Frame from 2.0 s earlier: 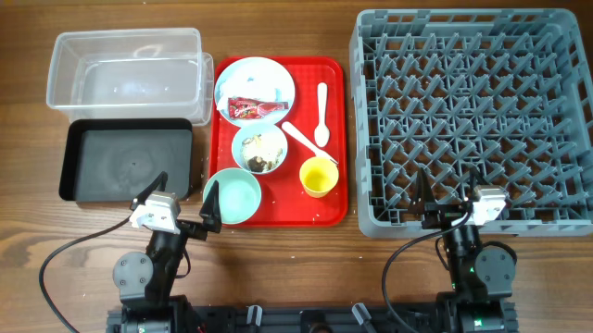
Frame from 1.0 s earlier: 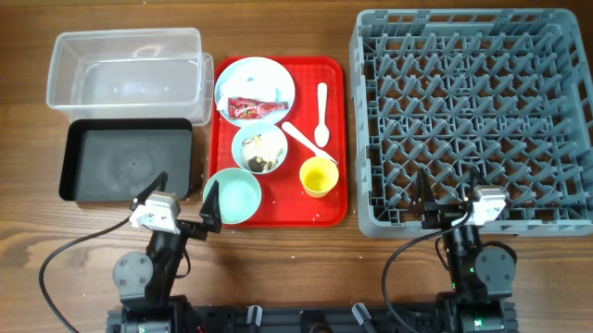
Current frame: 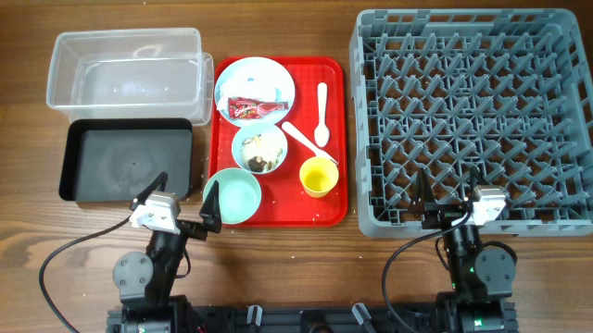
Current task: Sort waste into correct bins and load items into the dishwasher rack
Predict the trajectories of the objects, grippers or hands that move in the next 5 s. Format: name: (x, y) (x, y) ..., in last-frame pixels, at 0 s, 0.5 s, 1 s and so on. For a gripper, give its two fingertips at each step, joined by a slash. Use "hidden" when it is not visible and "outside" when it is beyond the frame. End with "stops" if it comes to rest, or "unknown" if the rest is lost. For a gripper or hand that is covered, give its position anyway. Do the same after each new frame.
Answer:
red candy wrapper: (256, 108) (256, 108) (256, 108) (256, 108) (256, 108) (256, 108) (256, 108) (256, 108) (256, 107) (257, 105) (242, 92)
crumpled white napkin: (250, 90) (250, 90) (250, 90) (250, 90) (250, 90) (250, 90) (250, 90) (250, 90) (249, 91) (246, 94) (226, 90)
robot's left gripper: (167, 173)/(215, 182) (167, 173)/(215, 182) (162, 166)/(212, 177) (156, 147)/(209, 161) (160, 98)/(208, 102) (209, 58)/(251, 68) (242, 57)/(277, 80) (245, 63)/(278, 85) (245, 84)/(276, 102) (248, 91)/(260, 97) (252, 100)/(252, 100)
robot's right gripper: (421, 169)/(470, 167) (422, 168)/(468, 168) (423, 165)/(472, 159) (432, 153)/(491, 143) (410, 108)/(465, 90) (402, 89)/(453, 73) (394, 100)/(442, 86) (391, 107)/(436, 94) (387, 108)/(431, 97) stops

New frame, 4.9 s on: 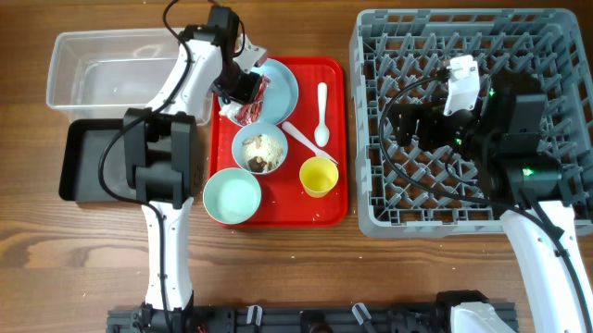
red candy wrapper: (253, 102) (196, 53) (183, 85) stops
crumpled white napkin: (239, 98) (172, 59) (139, 85) (138, 84) stops
light blue bowl: (259, 148) (259, 148) (259, 148) (259, 148) (259, 148) (259, 148) (259, 148) (260, 148) (261, 147) (261, 144) (232, 145)
rice and food scraps: (261, 153) (261, 153) (261, 153) (261, 153) (261, 153) (261, 153) (261, 153) (262, 153) (263, 152) (262, 148) (233, 149)
robot's left gripper: (253, 100)/(253, 100) (198, 44)/(198, 44) (129, 64)/(169, 54) (150, 66)/(194, 56) (234, 103)/(278, 91) (263, 112)/(307, 105) (267, 127)/(305, 123) (285, 148)/(300, 148) (291, 150)/(292, 150) (289, 147)/(289, 147) (262, 137)/(262, 137)
robot's right gripper: (387, 108)/(431, 97) (387, 108)/(431, 97) (387, 107)/(431, 97) (387, 107)/(431, 96) (387, 107)/(431, 96) (417, 109)/(463, 114) (422, 110)/(468, 118) stops

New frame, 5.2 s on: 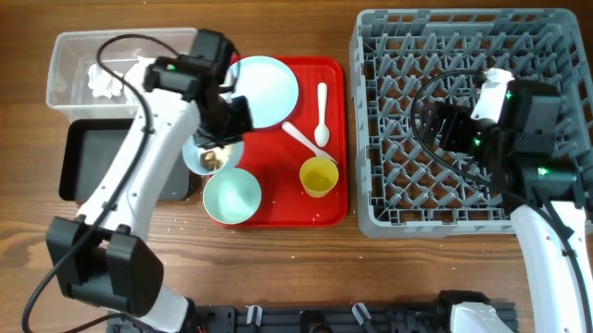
light blue bowl: (213, 148) (170, 152) (150, 153) (134, 147) (123, 136) (121, 131) (124, 134) (130, 142) (133, 132) (167, 111) (229, 115)
rice and food scraps: (214, 152) (169, 154) (146, 159) (131, 165) (122, 169) (117, 170) stops
robot's left gripper: (240, 138)/(240, 138) (194, 134)/(194, 133) (160, 146)/(160, 145) (135, 128)/(135, 128) (114, 124)/(114, 124) (111, 119)/(111, 119) (112, 119)/(112, 119) (115, 124)/(115, 124) (118, 118)/(118, 118) (123, 105)/(123, 105) (267, 117)/(267, 117)

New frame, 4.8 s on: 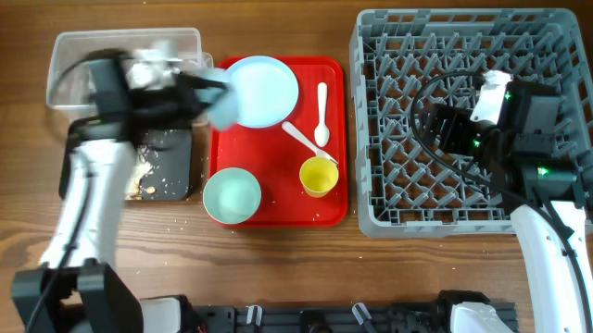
light blue bowl: (219, 98) (244, 142) stops
yellow cup: (319, 177) (319, 177) (319, 177) (319, 177) (316, 164) (312, 139) (312, 124) (315, 119) (327, 109) (345, 119) (373, 157)
robot's left gripper: (229, 89)/(229, 89) (270, 139)/(270, 139) (264, 143)/(288, 145) (293, 159)/(321, 168) (305, 171)/(305, 171) (300, 127)/(300, 127) (305, 123)/(305, 123) (305, 123)/(305, 123) (305, 121)/(305, 120) (278, 112)/(290, 109) (250, 123)/(271, 119)
robot's right gripper: (422, 113)/(468, 121) (421, 114)/(468, 121) (421, 114)/(468, 121) (422, 114)/(468, 121) (418, 114)/(463, 122) (381, 109)/(410, 104) (329, 135)/(334, 112) (323, 136)/(326, 118) (319, 130)/(322, 117) (378, 122)/(396, 126) (401, 176)/(429, 182)

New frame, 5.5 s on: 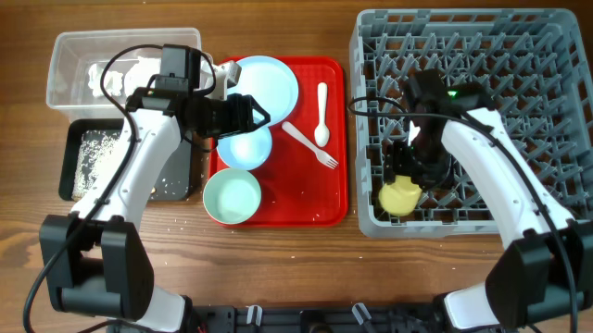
light blue bowl: (244, 143) (244, 143) (244, 143) (248, 143) (273, 107) hidden (408, 15) (400, 33) (391, 52) (386, 63) (384, 62)
robot's left gripper: (248, 123)/(269, 119) (217, 104)/(241, 98) (127, 131)/(168, 106) stops
robot's right gripper: (390, 182)/(427, 187) (372, 111)/(412, 114) (283, 104)/(311, 99) (268, 138)/(283, 135) (290, 119)/(290, 119) (428, 7)/(428, 7) (423, 14)/(423, 14) (430, 20)/(430, 20) (418, 32)/(419, 31) (361, 60)/(395, 38) (288, 88)/(331, 64)

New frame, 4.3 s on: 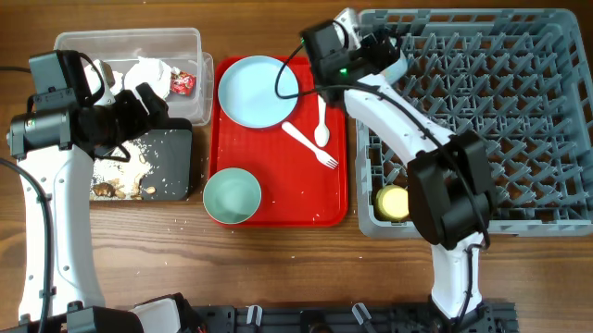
mint green bowl: (233, 196) (233, 196) (233, 196) (233, 194) (247, 183) (349, 104) (412, 71) (411, 96) (400, 119) (388, 137) (384, 141)
robot's right gripper: (373, 56)/(400, 37) (337, 66)/(377, 43) (254, 147)/(284, 138) (259, 179)/(269, 177) (264, 180)/(264, 180) (372, 82)/(373, 82) (448, 73)/(449, 73) (423, 89)/(423, 89) (388, 113)/(408, 95) (334, 100)/(371, 74) (268, 83)/(306, 74)

